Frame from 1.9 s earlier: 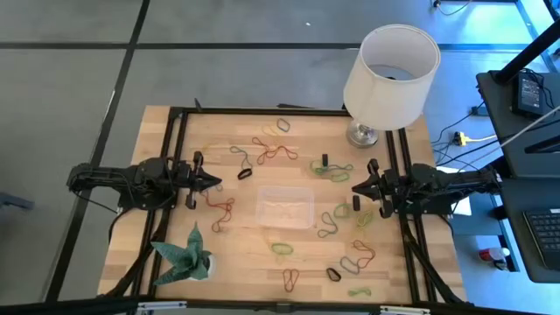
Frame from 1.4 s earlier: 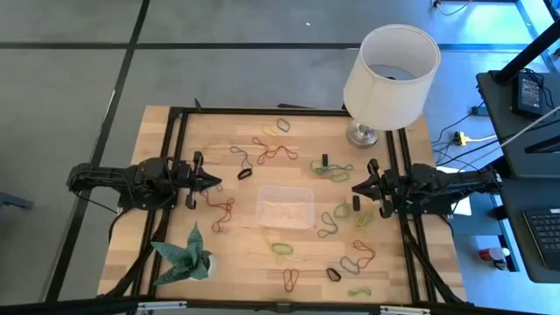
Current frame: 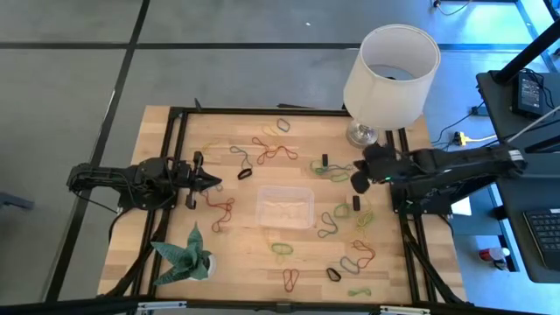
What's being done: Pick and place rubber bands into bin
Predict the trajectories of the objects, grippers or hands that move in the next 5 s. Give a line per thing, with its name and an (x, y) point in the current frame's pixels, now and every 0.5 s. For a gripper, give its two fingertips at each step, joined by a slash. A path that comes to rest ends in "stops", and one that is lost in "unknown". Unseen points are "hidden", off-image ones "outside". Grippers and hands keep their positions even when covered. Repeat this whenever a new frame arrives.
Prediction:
black rubber band: (356, 203) (356, 203) hidden hidden hidden hidden hidden hidden hidden hidden (281, 213)
robot's right gripper: (355, 166)/(356, 165) (354, 195)/(362, 193) (351, 206)/(359, 205) (352, 195)/(352, 195) (300, 197)/(300, 197) (281, 212)/(281, 212) (278, 215)/(284, 213) (270, 218)/(275, 215) (285, 215)/(285, 214) (313, 217)/(313, 217) (349, 204)/(349, 203)

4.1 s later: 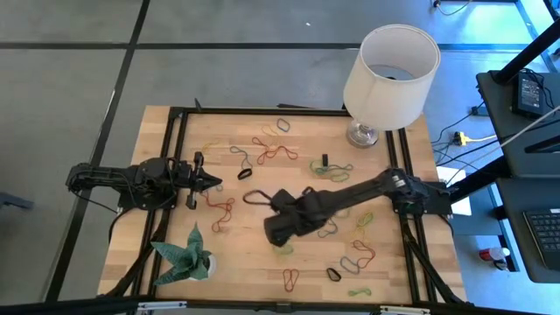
robot's left gripper: (223, 182)/(223, 182) (222, 182)/(222, 182) (223, 169)/(223, 169) (225, 137)/(225, 137) (231, 123)/(231, 123) (231, 123)/(231, 123) (217, 131)/(219, 132) (207, 147)/(213, 150) (206, 154)/(208, 155) (216, 155)/(216, 155) (213, 150)/(213, 150)
robot's right gripper: (289, 215)/(289, 215) (320, 215)/(320, 215) (351, 203)/(351, 202) (353, 199)/(353, 199) (349, 188)/(349, 188) (348, 180)/(348, 179) (347, 177)/(347, 177) (347, 177)/(347, 177) (346, 177)/(347, 177) (347, 177)/(347, 177) (347, 183)/(347, 183)

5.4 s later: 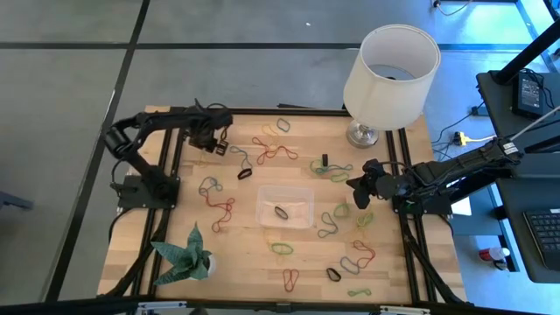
yellow rubber band: (205, 153) (205, 153) (207, 153) hidden hidden hidden hidden hidden (285, 213) stops
robot's left gripper: (201, 147)/(207, 149) (201, 155)/(204, 156) (207, 151)/(207, 151) (239, 160)/(239, 160) (284, 188)/(284, 188) (283, 205)/(283, 205) (279, 206)/(283, 211) (277, 194)/(280, 198) (283, 185)/(283, 185) (260, 169)/(260, 169) (238, 163)/(238, 163)
robot's right gripper: (346, 183)/(346, 183) (346, 181)/(346, 181) (346, 181)/(346, 181) (346, 182)/(346, 182) (347, 188)/(347, 188) (348, 191)/(348, 191) (349, 192)/(349, 192) (348, 192)/(348, 192) (338, 185)/(338, 185) (322, 167)/(322, 166) (314, 161)/(319, 159)

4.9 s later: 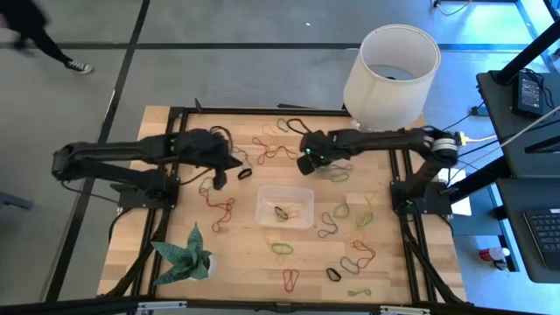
green rubber band: (318, 167) (318, 167) (318, 167) hidden hidden hidden hidden hidden (302, 212) stops
robot's left gripper: (241, 164)/(241, 164) (234, 163)/(234, 163) (234, 163)/(234, 163) (234, 163)/(234, 163) (234, 163)/(234, 163) (234, 164)/(234, 164) (234, 164)/(234, 164) (234, 163)/(234, 163) (234, 163)/(234, 163) (237, 162)/(239, 167) (229, 184)/(230, 190)
robot's right gripper: (314, 161)/(317, 159) (317, 165)/(322, 163) (320, 166)/(320, 165) (320, 164)/(320, 164) (300, 185)/(300, 185) (300, 208)/(300, 208) (298, 210)/(303, 204) (297, 207)/(301, 202) (315, 190)/(315, 190) (342, 180)/(342, 180) (349, 176)/(349, 176)

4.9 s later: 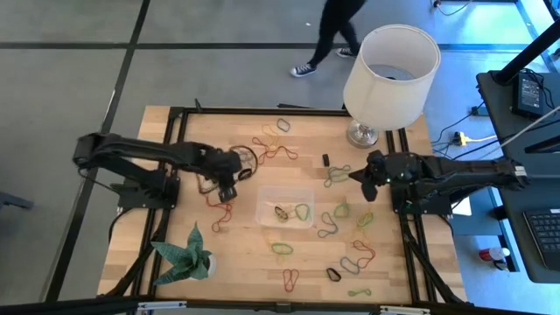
red rubber band: (223, 215) (223, 215) (223, 215) (223, 215) (238, 210) (253, 206) (262, 208) (271, 212) (275, 214) stops
robot's left gripper: (232, 179)/(234, 185) (224, 199)/(226, 205) (229, 201)/(233, 206) (230, 202)/(230, 202) (237, 193)/(237, 193) (258, 194)/(258, 195) (279, 192)/(279, 192) (281, 207)/(281, 207) (280, 205)/(281, 211) (281, 196)/(283, 203) (280, 196)/(281, 202)

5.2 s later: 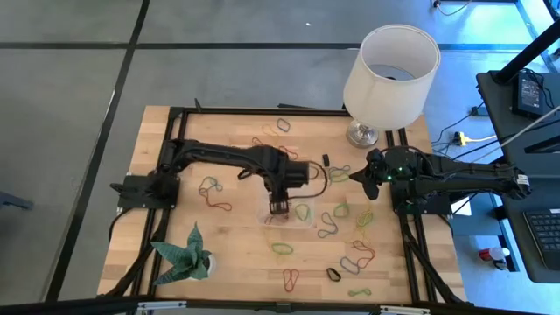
gray rubber band: (328, 225) (328, 225) (328, 225) (328, 225) (329, 223) (332, 215) (324, 207) (299, 203) (273, 208) stops
robot's left gripper: (280, 189)/(281, 197) (270, 177)/(270, 177) (244, 163)/(244, 164) (236, 166)/(236, 166) stops
robot's right gripper: (349, 178)/(349, 177) (345, 176)/(345, 176) (336, 184)/(336, 184) (331, 214)/(332, 211) (329, 218)/(330, 215) (331, 210)/(332, 210) (324, 188)/(324, 188) (288, 184)/(288, 184) (272, 197)/(272, 197) (271, 207)/(273, 203) (282, 197)/(283, 193)

